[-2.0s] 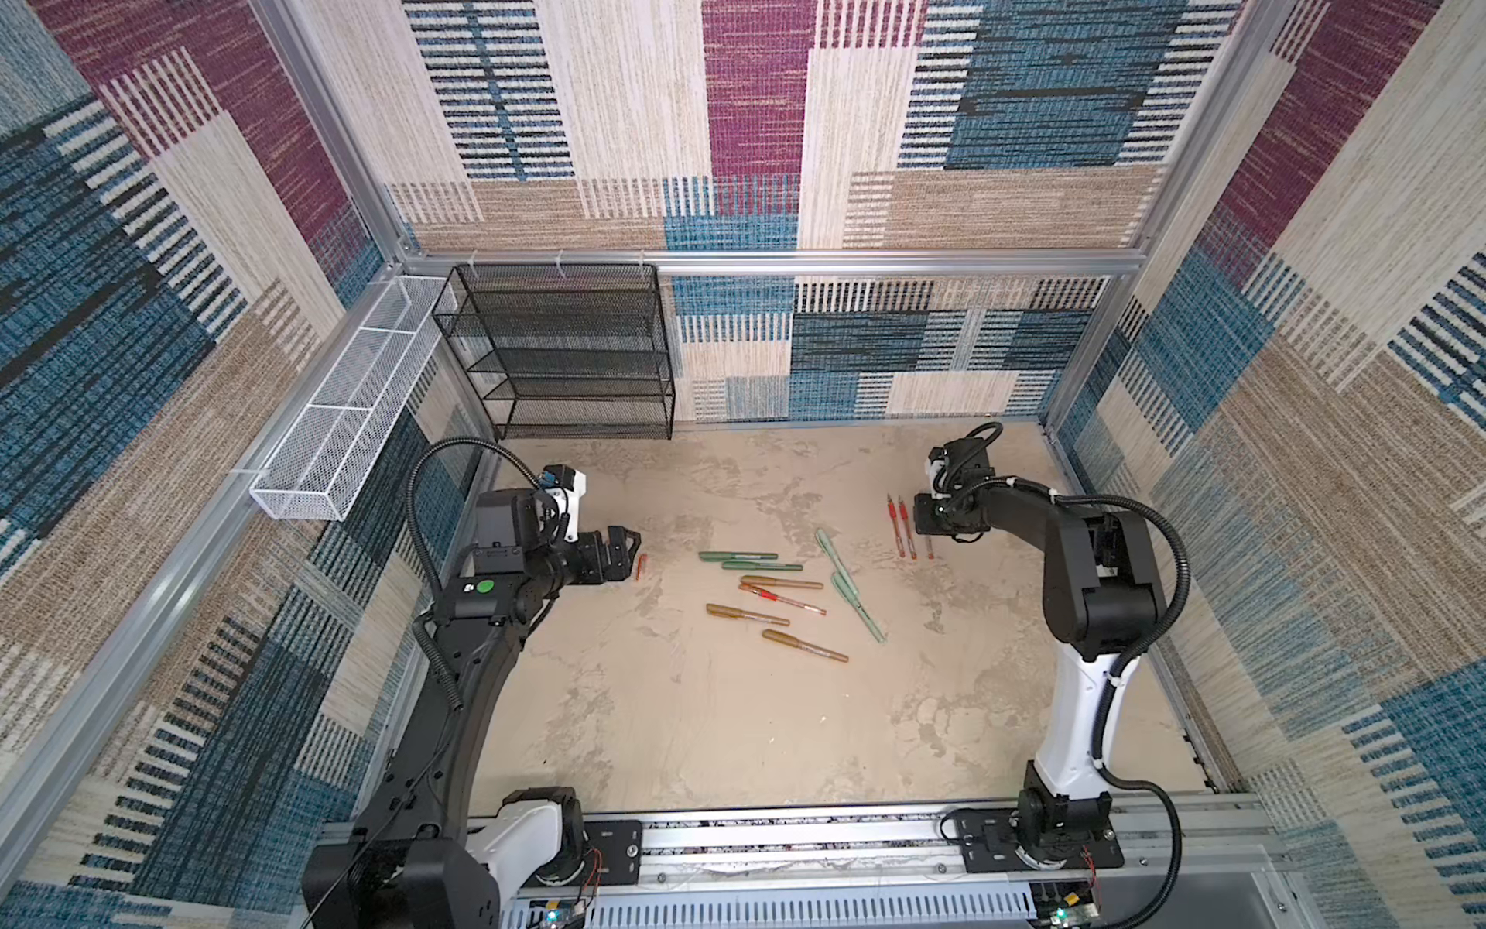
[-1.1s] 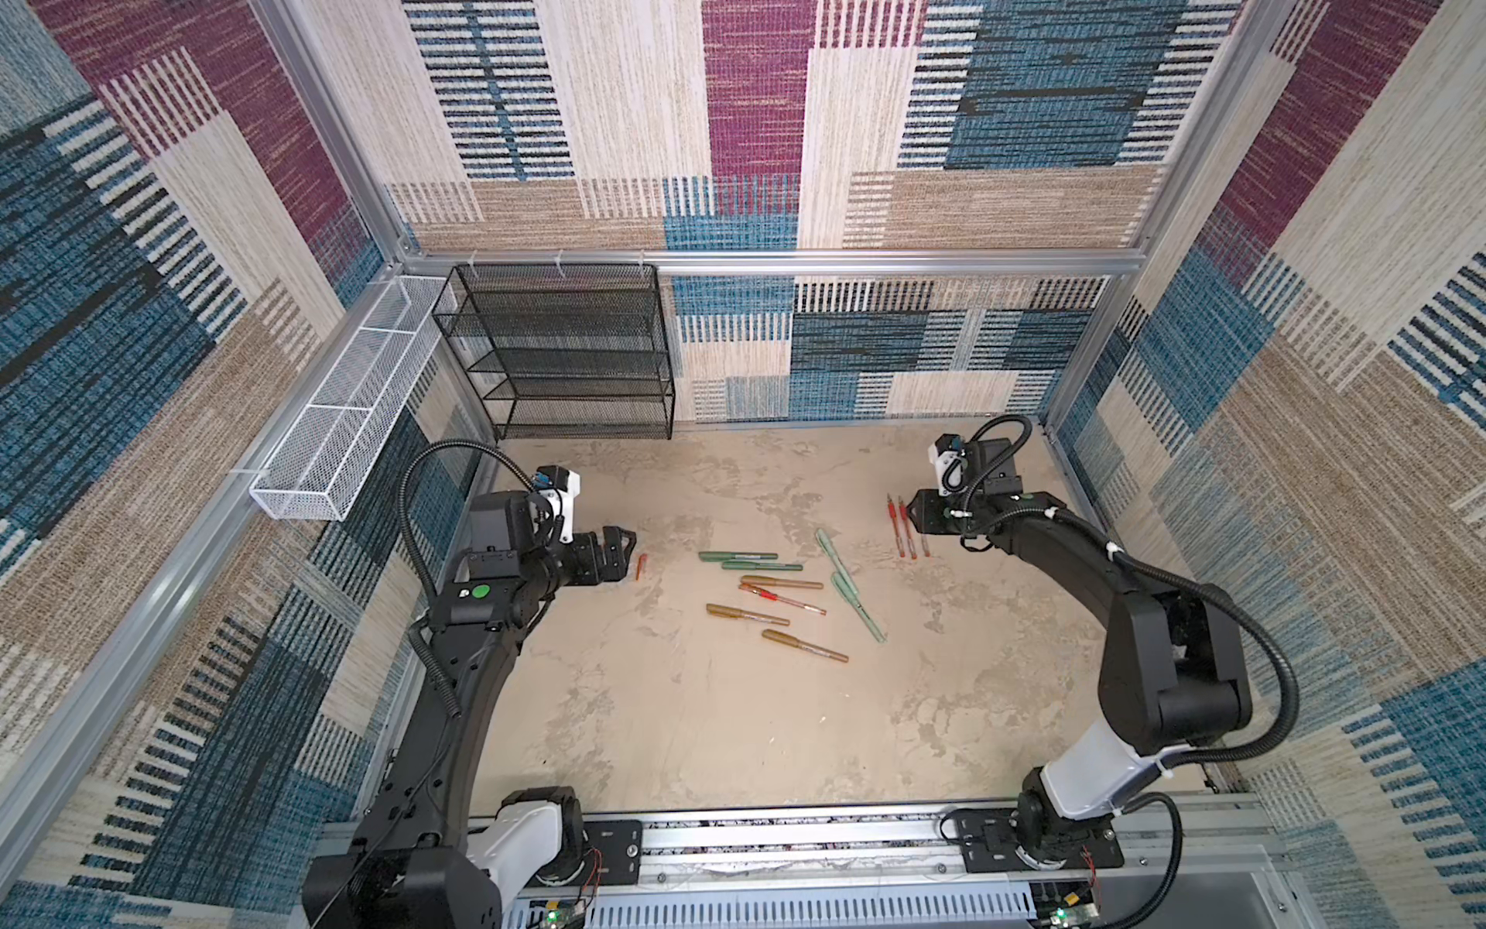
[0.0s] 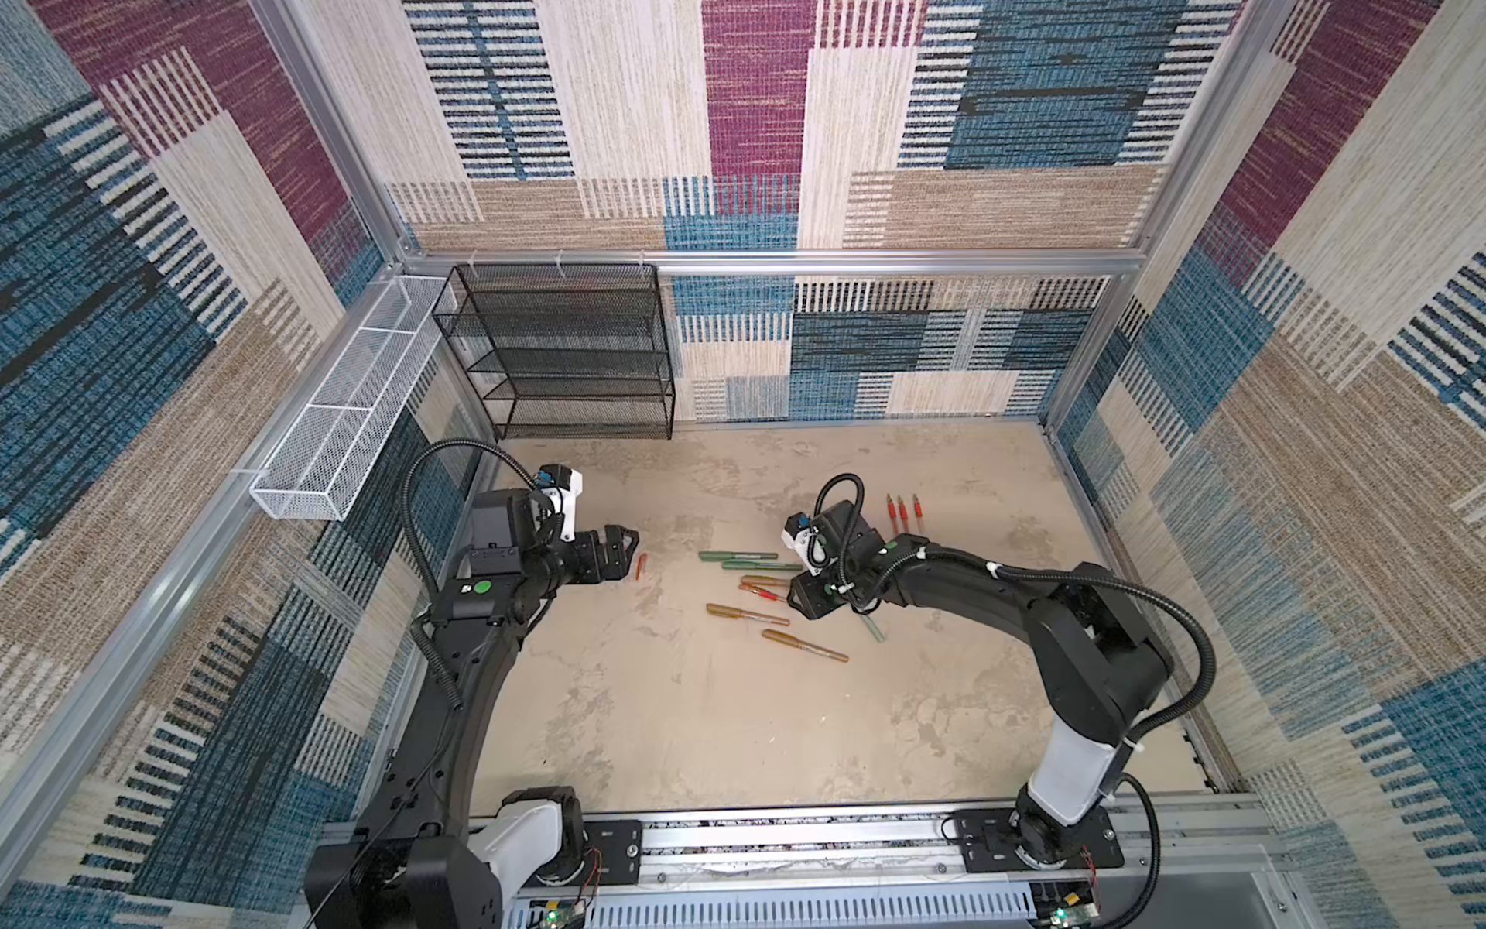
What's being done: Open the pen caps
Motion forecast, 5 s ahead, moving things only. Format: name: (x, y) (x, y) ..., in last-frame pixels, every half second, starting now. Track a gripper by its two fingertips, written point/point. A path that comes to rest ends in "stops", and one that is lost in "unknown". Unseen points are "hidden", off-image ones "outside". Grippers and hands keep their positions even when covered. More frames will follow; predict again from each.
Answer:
red pen with clear barrel: (787, 599) (787, 599) (779, 603) (761, 585) (714, 581) (685, 584) (672, 587) (669, 588) (736, 634) (794, 629) (848, 606)
red pen cap: (752, 590) (752, 590) (752, 582) (737, 560) (689, 546) (656, 548) (644, 550) (641, 550) (630, 536) (639, 544) (652, 561)
robot's left gripper: (580, 539)/(636, 537) (579, 539)/(636, 537) (579, 540)/(635, 537) (594, 537)/(646, 535) (636, 545)/(664, 534) (648, 543)/(663, 535) (654, 539)/(657, 537) (652, 540)/(655, 538) (634, 519)/(638, 518) (643, 537)/(647, 536) (667, 564)/(672, 564)
robot's right gripper: (790, 601)/(809, 591) (782, 605)/(798, 595) (768, 603)/(772, 599) (755, 582)/(758, 579) (700, 570)/(703, 567) (669, 576)/(673, 574) (658, 582)/(671, 572) (661, 586)/(662, 586) (728, 640)/(731, 638) (789, 614)/(793, 612) (847, 602)/(851, 602)

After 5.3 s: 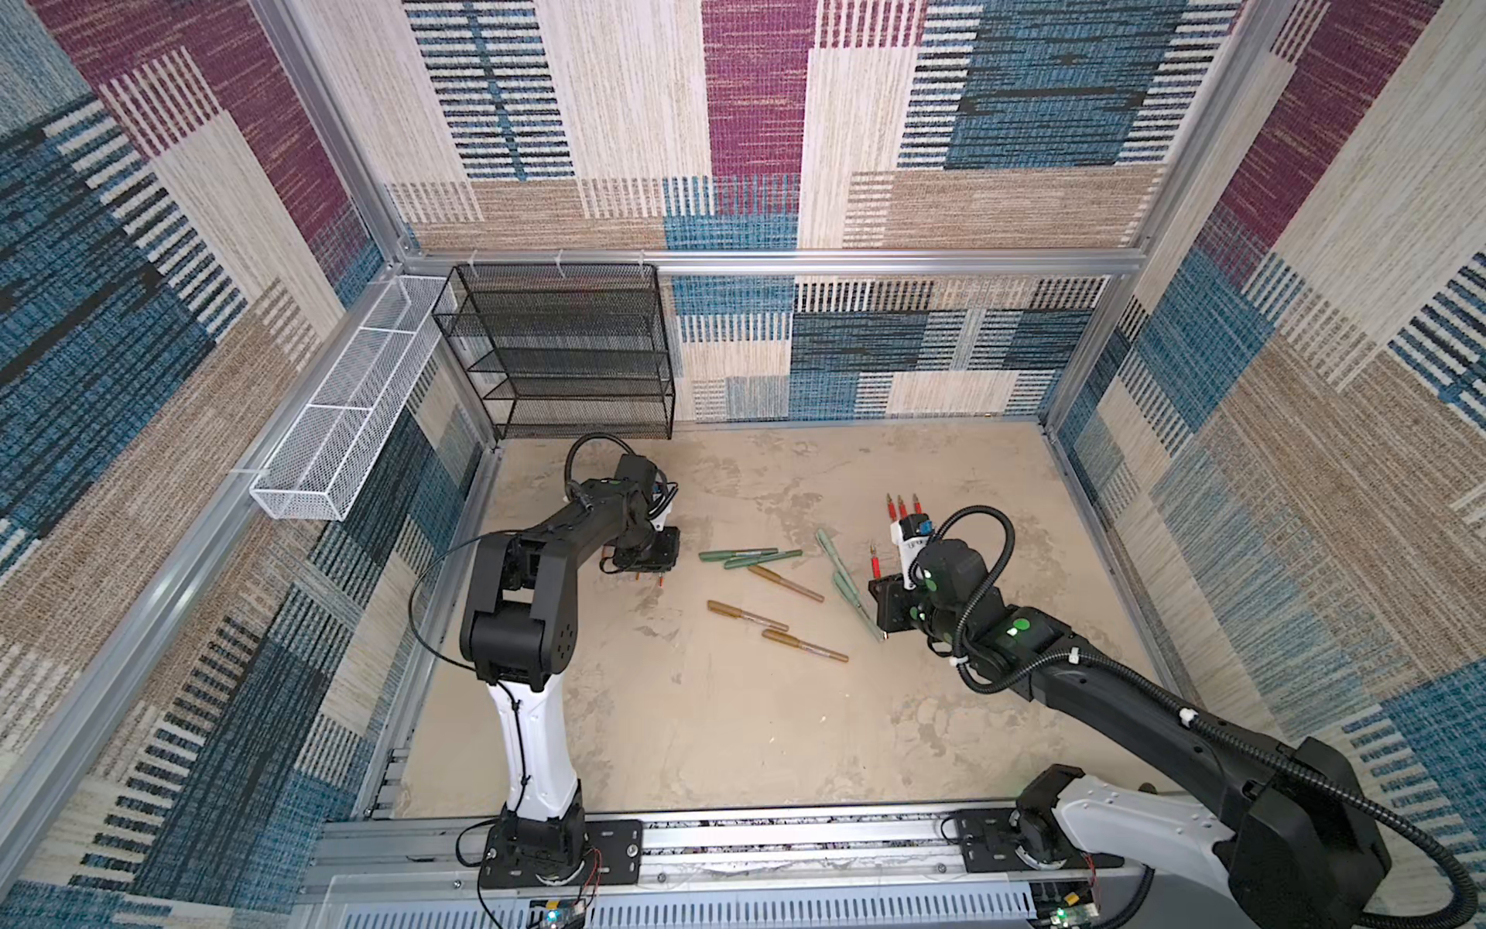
red pen with clear barrel: (880, 592) (923, 544) (940, 525) stops
brown pen: (787, 583) (787, 583) (787, 583) (787, 583) (787, 583) (787, 583) (787, 583) (787, 583) (780, 577) (755, 575) (706, 579)
brown pen cap: (766, 574) (766, 574) (766, 574) (766, 574) (766, 574) (766, 574) (766, 574) (766, 574) (759, 563) (734, 554) (685, 553)
robot's left gripper: (666, 567)/(671, 567) (654, 552)/(679, 553) (629, 547)/(677, 551) (596, 544)/(650, 547) (582, 538)/(636, 538) (584, 540)/(638, 540) (583, 540)/(637, 540) (581, 540)/(636, 540) (581, 540)/(636, 540) (626, 544)/(665, 540) (653, 546)/(672, 538)
robot's right gripper: (871, 586)/(875, 585) (918, 529)/(922, 529) (947, 520)/(951, 521) (935, 519)/(942, 520) (934, 501)/(948, 503) (853, 543)/(873, 539) (787, 584)/(806, 575) (784, 592)/(800, 581) (783, 608)/(787, 605) (749, 573)/(753, 570) (692, 584)/(696, 582)

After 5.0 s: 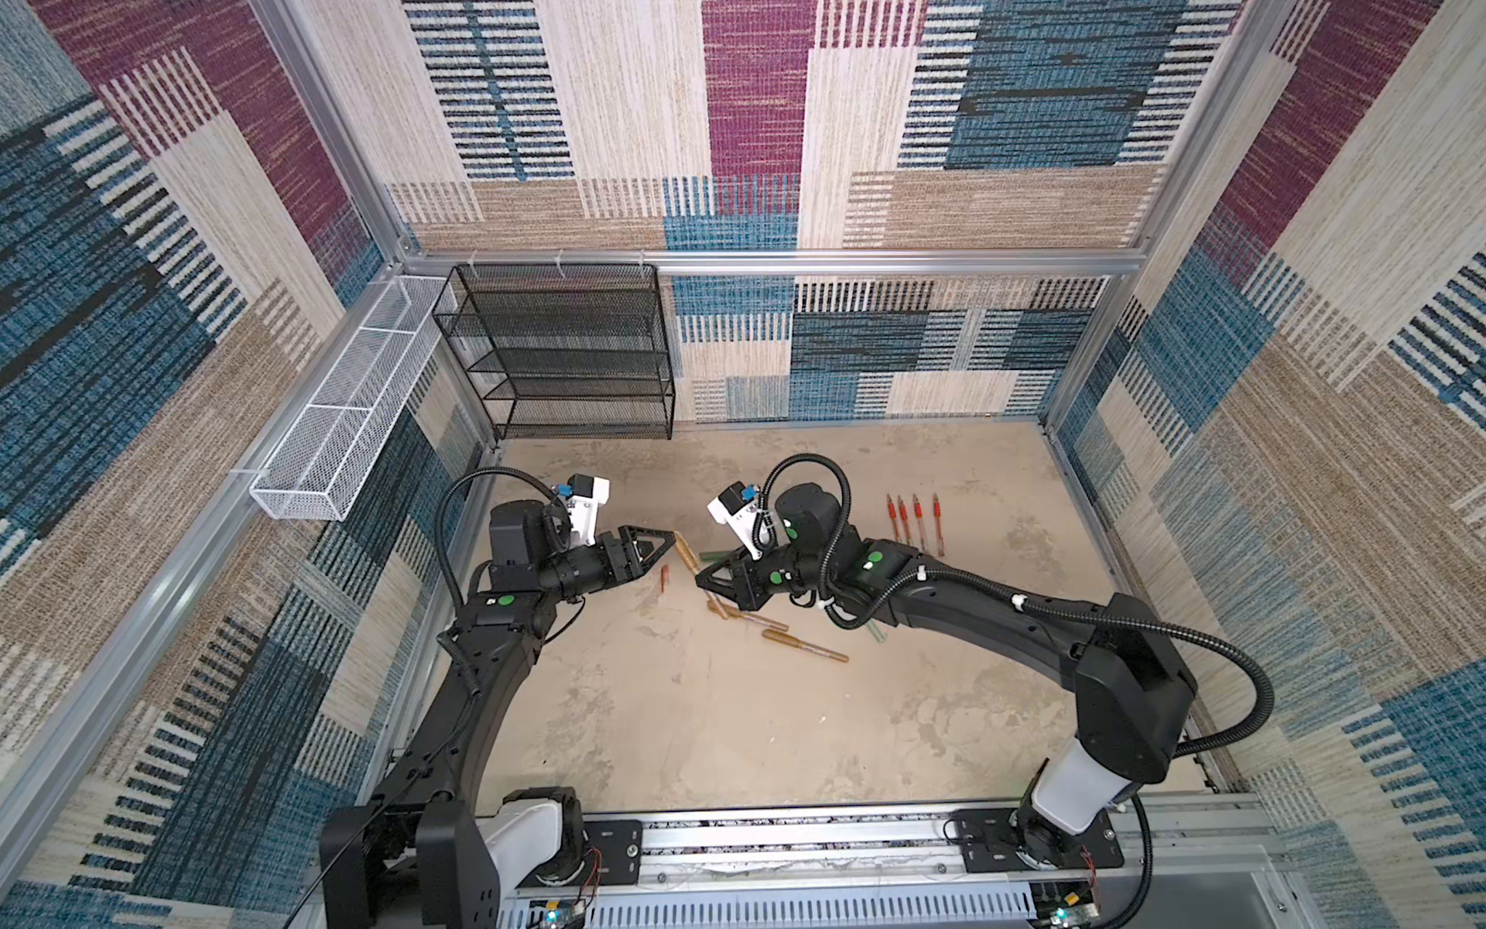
brown pen: (708, 578) (676, 592) (671, 592) (721, 597) (824, 586) (909, 592) (926, 602) stops
brown pen cap: (687, 553) (655, 560) (653, 560) (648, 557) hidden (597, 602) (603, 608) stops
robot's left gripper: (651, 546)/(672, 537) (665, 542)/(667, 541) (661, 543)/(664, 541) (635, 524)/(640, 522) (583, 563)/(590, 562) (597, 587)/(603, 587) (599, 599)/(613, 599) (580, 575)/(613, 575) (571, 558)/(619, 558) (570, 550)/(622, 548) (571, 547)/(622, 545)
robot's right gripper: (696, 582)/(700, 579) (671, 595)/(676, 591) (665, 595)/(666, 594) (713, 645)/(716, 642) (815, 590)/(820, 589) (904, 592)/(909, 593) (917, 602)/(922, 602) (913, 581)/(930, 583) (853, 607)/(875, 601) (809, 645)/(826, 630) (788, 656)/(796, 646)

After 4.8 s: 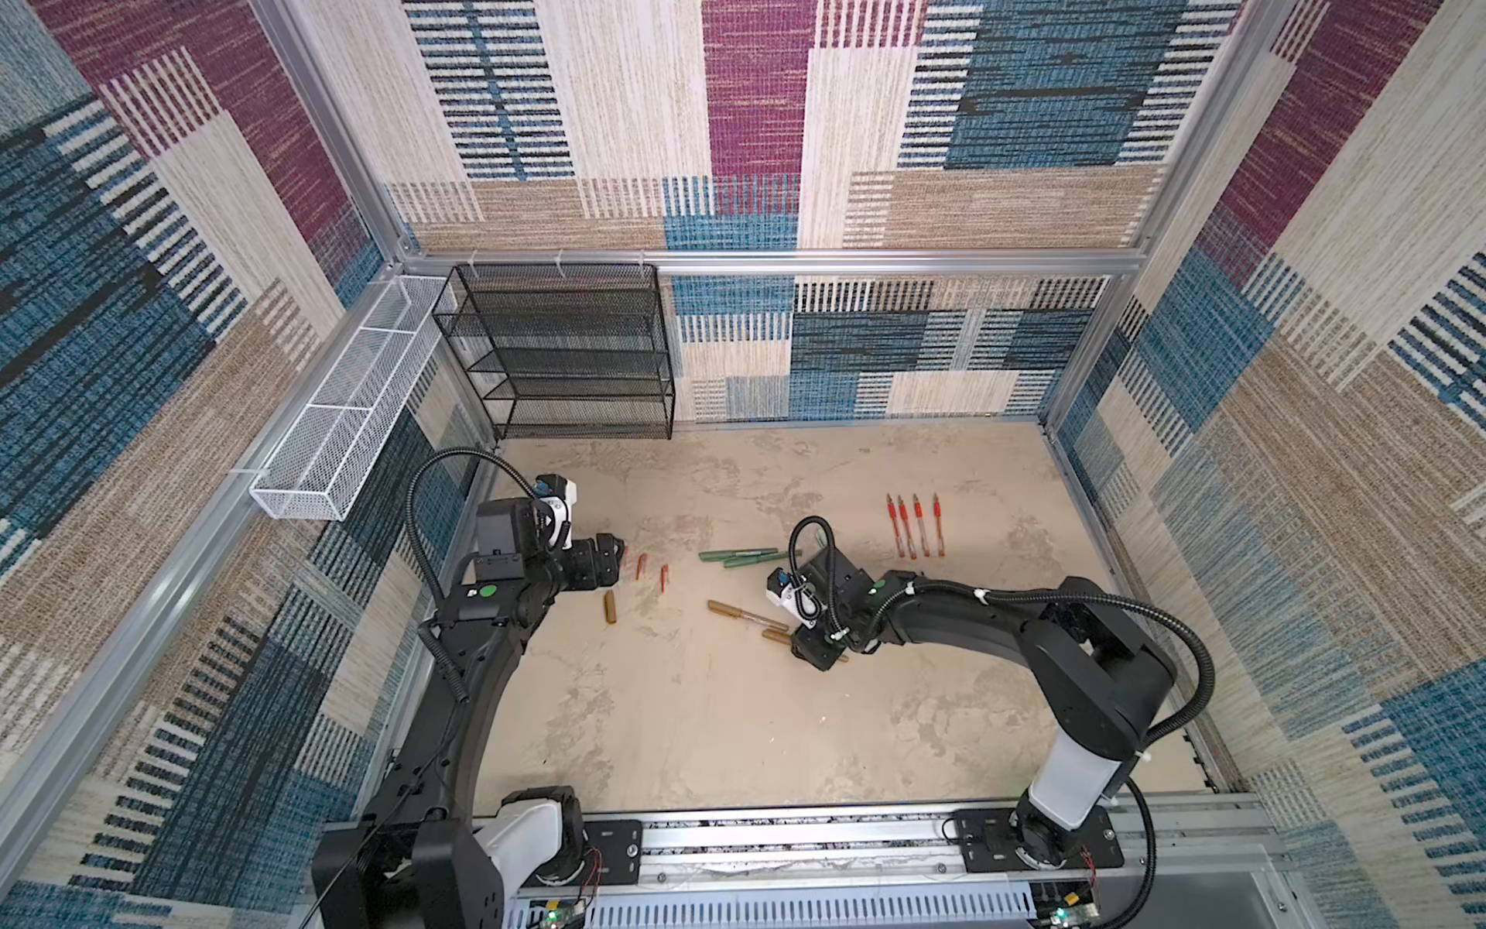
brown pen: (808, 646) (799, 651) (761, 616) (718, 601) (709, 598) (718, 612) (782, 642) (859, 608) (897, 603) (907, 602) (910, 604)
brown pen cap: (780, 639) (773, 635) (740, 590) (700, 571) (689, 566) (677, 562) (644, 562) (632, 591) (631, 604) stops
robot's left gripper: (570, 548)/(622, 545) (578, 546)/(628, 543) (649, 550)/(678, 545) (694, 568)/(710, 563) (698, 563)/(701, 562) (688, 566)/(691, 564) (653, 553)/(658, 551) (629, 596)/(635, 594) (633, 605)/(639, 603) (625, 602)/(640, 599) (606, 570)/(639, 565)
robot's right gripper: (794, 654)/(808, 638) (794, 665)/(796, 661) (750, 606)/(754, 602) (708, 592)/(711, 589) (697, 606)/(708, 595) (704, 613)/(707, 610) (759, 642)/(763, 638) (853, 602)/(859, 601) (902, 603)/(908, 603) (910, 602)/(915, 602) (906, 601)/(921, 602)

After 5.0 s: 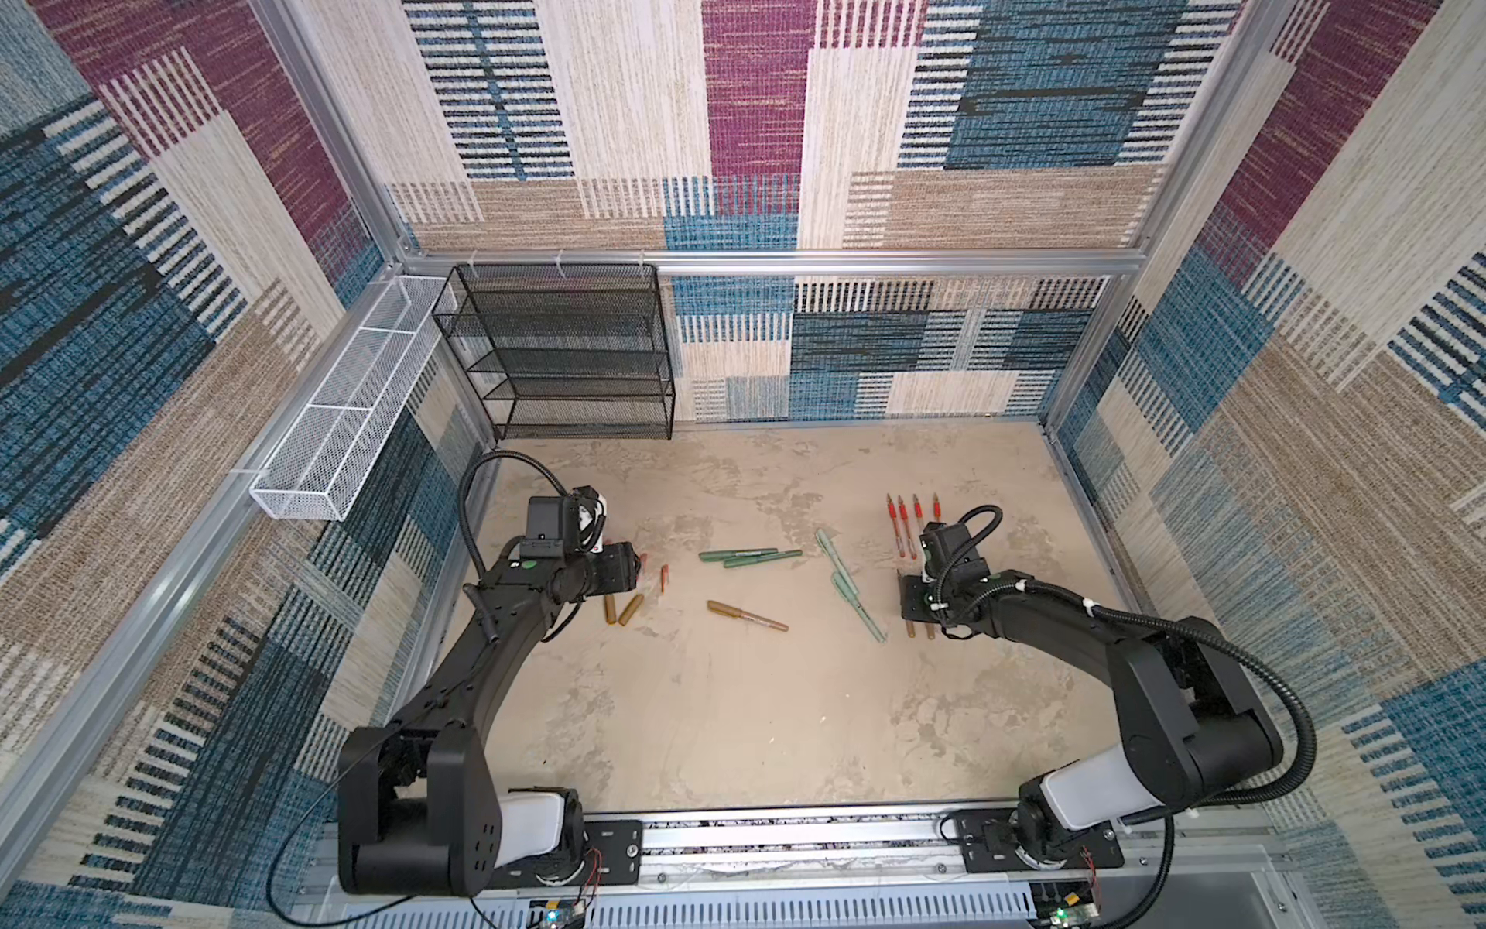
brown pen: (750, 615) (750, 615) (750, 616) (750, 617) (754, 618) (708, 597) (684, 595) (677, 598) (722, 624) (802, 617) (880, 592)
brown pen cap: (724, 608) (724, 608) (725, 608) (726, 608) (732, 599) (687, 571) (662, 566) (653, 567) (643, 563) (642, 574) (650, 604)
robot's left gripper: (604, 567)/(639, 563) (576, 554)/(626, 549) (571, 550)/(624, 546) (571, 549)/(623, 546) (586, 548)/(634, 544) (649, 566)/(677, 555) (673, 558)/(676, 557) (668, 559)/(672, 557) (652, 552)/(656, 550) (660, 571)/(665, 570) (659, 601)/(665, 602)
robot's right gripper: (905, 599)/(921, 601) (842, 571)/(863, 568) (750, 602)/(770, 588) (741, 621)/(754, 609) (755, 627)/(759, 624) (697, 591)/(701, 588) (675, 596)/(681, 591) (673, 602)/(675, 600) (715, 650)/(718, 647) (804, 602)/(808, 601) (875, 590)/(880, 591)

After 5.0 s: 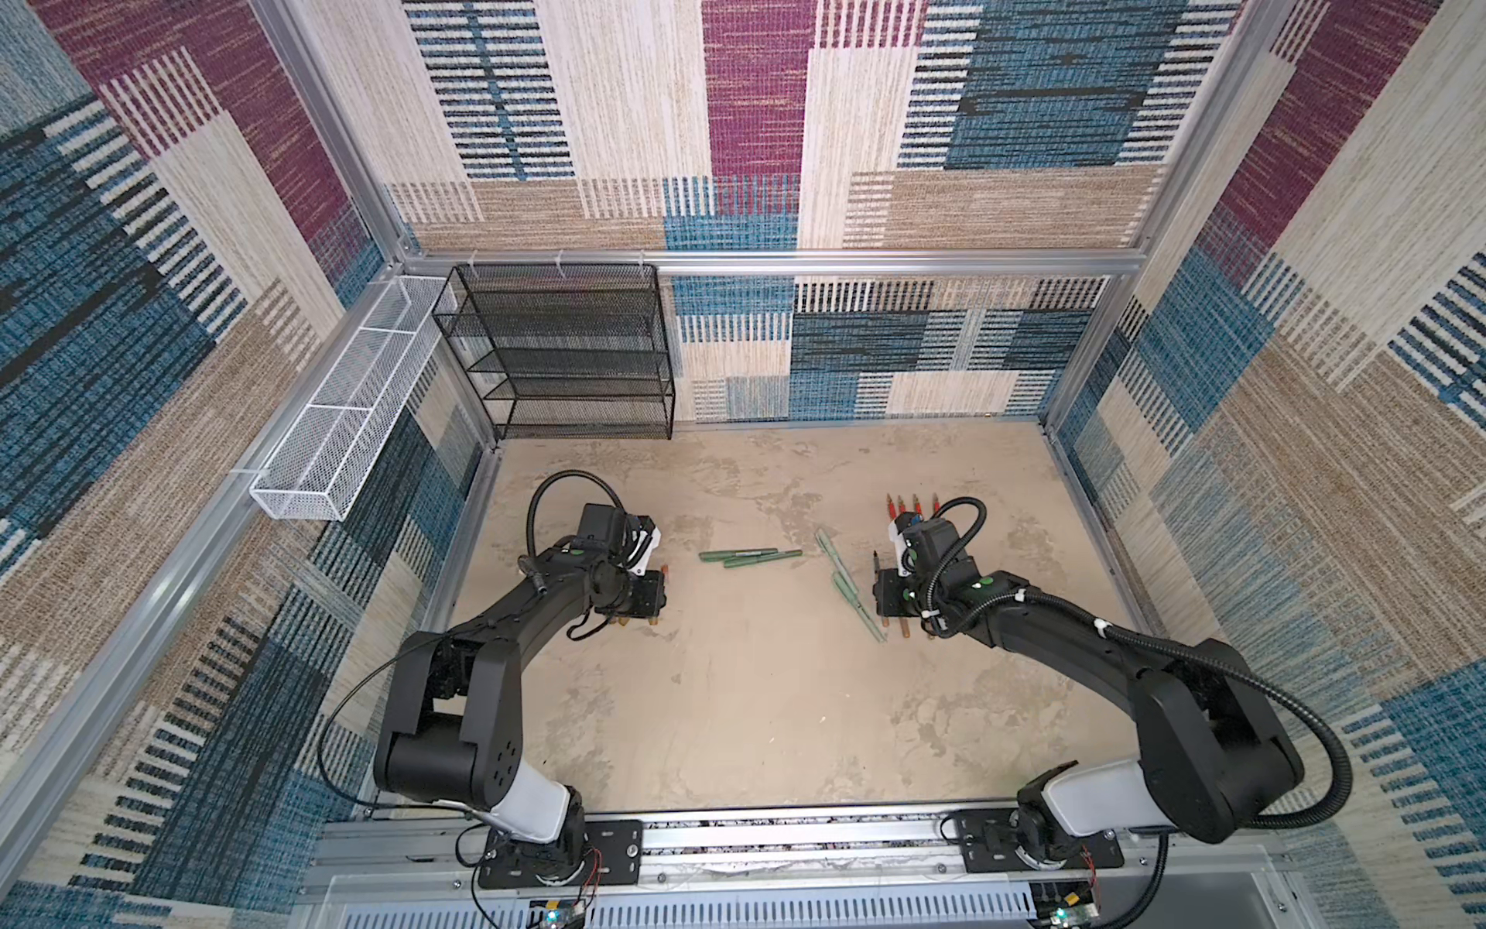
light green pen: (859, 608) (858, 608) (857, 608) (857, 608) (839, 608) (810, 608) (722, 585) (685, 602) (717, 616) (749, 630) (769, 639)
light green pen cap: (845, 588) (845, 588) (845, 588) (845, 588) (828, 587) (799, 585) (706, 557) (666, 571) stops
robot's left gripper: (659, 601)/(665, 602) (650, 610)/(662, 612) (632, 597)/(658, 602) (620, 572)/(656, 579) (601, 560)/(643, 563) (611, 555)/(654, 553) (669, 575)/(694, 570) (688, 568)/(688, 568) (684, 567)/(688, 566) (671, 553)/(674, 551) (688, 598)/(694, 596)
robot's right gripper: (875, 590)/(880, 591) (880, 601)/(889, 601) (879, 587)/(893, 587) (853, 599)/(867, 598) (845, 612)/(856, 611) (806, 612)/(810, 610) (719, 587)/(722, 585) (682, 600)/(685, 598) (678, 605)/(681, 603) (731, 665)/(734, 663) (793, 630)/(797, 629)

